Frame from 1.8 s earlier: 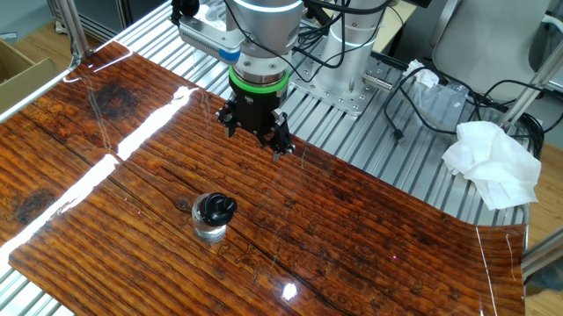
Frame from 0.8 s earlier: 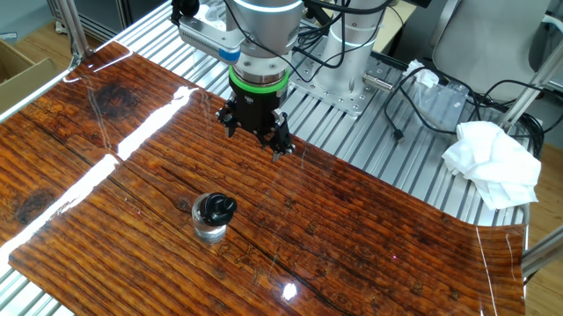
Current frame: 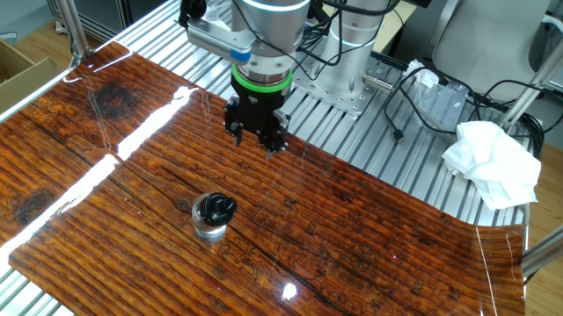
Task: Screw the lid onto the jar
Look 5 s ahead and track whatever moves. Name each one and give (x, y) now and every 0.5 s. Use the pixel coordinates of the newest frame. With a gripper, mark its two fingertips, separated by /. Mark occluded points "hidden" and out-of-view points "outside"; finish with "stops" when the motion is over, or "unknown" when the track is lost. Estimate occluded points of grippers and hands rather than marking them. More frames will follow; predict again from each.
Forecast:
robot gripper: (237, 145)/(267, 158) (243, 148)/(260, 156) (249, 152)/(252, 154) (251, 152)/(254, 154) (245, 156)/(250, 158) (247, 162)/(252, 163) (245, 174)/(249, 176) (240, 181)/(244, 184) (236, 188)/(239, 191) (233, 195)/(236, 198) (230, 201)/(233, 204)

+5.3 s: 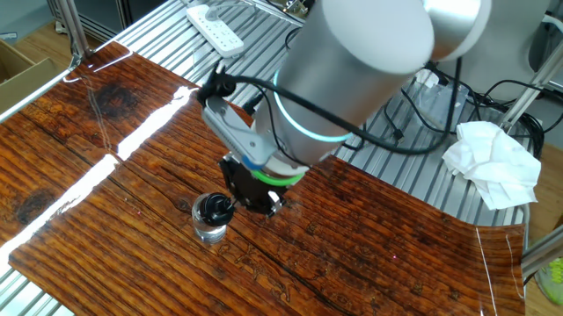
robot gripper: (229, 205)/(231, 208) (229, 206)/(232, 209) (231, 207)/(233, 210) (231, 208)/(234, 212) (231, 209)/(234, 213) (230, 210)/(233, 214) (227, 211)/(230, 215) (225, 211)/(228, 215) (221, 206)/(230, 221) (217, 204)/(230, 223) (217, 208)/(225, 220)

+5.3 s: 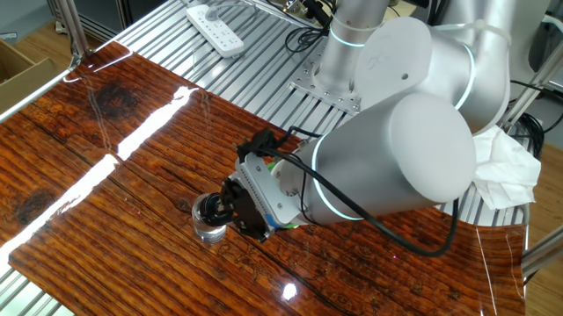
robot gripper: (217, 210)/(223, 219) (214, 203)/(228, 224) (213, 202)/(228, 225) (212, 202)/(227, 225) (212, 202)/(227, 225) (211, 201)/(226, 224) (211, 201)/(226, 224) (212, 200)/(227, 222) (213, 203)/(223, 218) stops

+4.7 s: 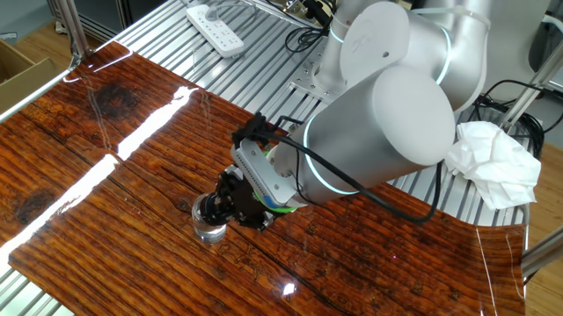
robot gripper: (213, 205)/(221, 216) (213, 204)/(221, 216) (212, 203)/(220, 215) (212, 202)/(220, 214) (212, 202)/(220, 213) (212, 201)/(221, 212) (211, 200)/(221, 210) (210, 199)/(222, 209) (207, 197)/(219, 206) stops

